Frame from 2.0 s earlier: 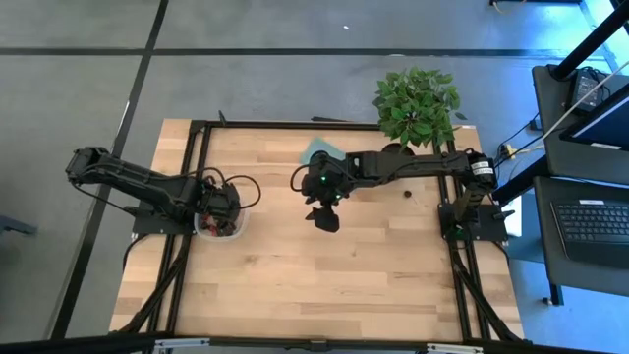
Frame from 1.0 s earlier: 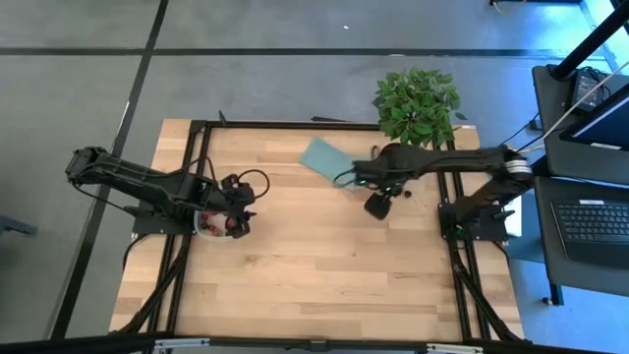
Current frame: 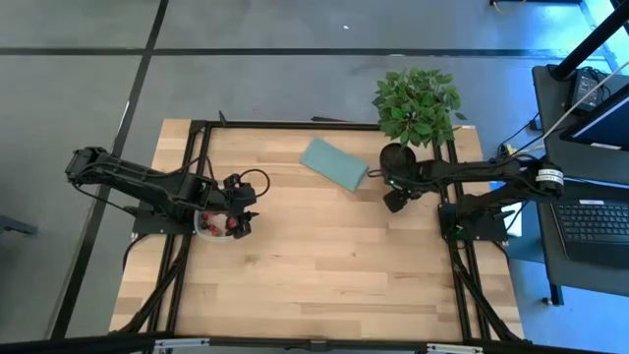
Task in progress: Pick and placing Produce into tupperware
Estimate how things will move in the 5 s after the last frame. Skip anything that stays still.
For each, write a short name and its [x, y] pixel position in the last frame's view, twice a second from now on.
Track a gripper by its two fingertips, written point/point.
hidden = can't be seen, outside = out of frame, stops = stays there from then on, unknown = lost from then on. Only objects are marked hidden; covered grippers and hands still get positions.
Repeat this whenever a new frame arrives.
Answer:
green potted plant: [414, 116] [413, 120] [411, 128] [412, 131] [415, 111] [413, 113] stops
robot's left gripper: [256, 203]/[258, 214] [256, 203]/[258, 214] [256, 203]/[258, 214] [256, 203]/[258, 214] [256, 203]/[258, 214] [257, 203]/[258, 214] [266, 197]/[268, 208] [273, 196]/[275, 207] [280, 194]/[279, 212] [287, 197]/[284, 217] [300, 201]/[296, 220]
robot's right gripper: [399, 198]/[410, 190] [401, 198]/[412, 192] [407, 199]/[413, 196] [399, 197]/[404, 194] [387, 194]/[392, 191] [355, 199]/[359, 195] [311, 205]/[312, 199] [298, 212]/[299, 206] stops

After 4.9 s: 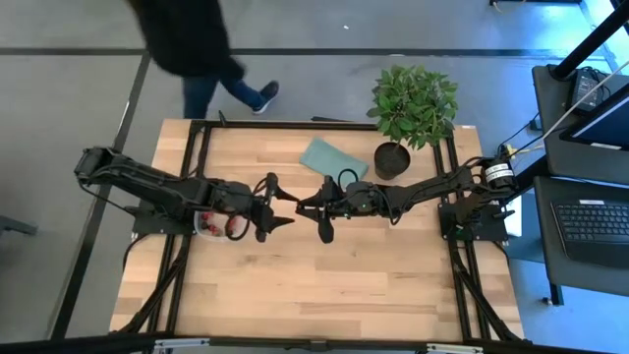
robot's left gripper: [298, 201]/[294, 220] [306, 201]/[302, 216] [306, 203]/[303, 215] [306, 202]/[303, 212] [306, 205]/[303, 213] [305, 207]/[303, 214] [305, 207]/[304, 214] [302, 204]/[301, 210] [256, 197]/[257, 204] [215, 215]/[219, 221] [216, 215]/[221, 222]
robot's right gripper: [296, 211]/[297, 205] [297, 213]/[297, 206] [296, 213]/[297, 206] [297, 213]/[297, 206] [297, 213]/[297, 207] [297, 213]/[297, 207] [296, 216]/[298, 203] [303, 215]/[305, 198] [310, 216]/[313, 200] stops

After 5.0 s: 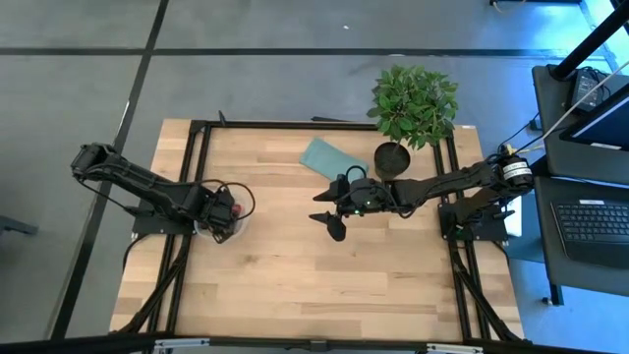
robot's left gripper: [216, 215]/[221, 222] [246, 193]/[249, 202] [252, 180]/[253, 191] [240, 157]/[245, 166] [241, 153]/[247, 161] [239, 149]/[245, 156] [233, 150]/[239, 157] stops
robot's right gripper: [310, 217]/[314, 200] [318, 213]/[319, 195] [354, 187]/[356, 168] [378, 168]/[385, 152] [391, 159]/[400, 145] [399, 159]/[409, 146] [404, 160]/[414, 146] [400, 165]/[409, 154] stops

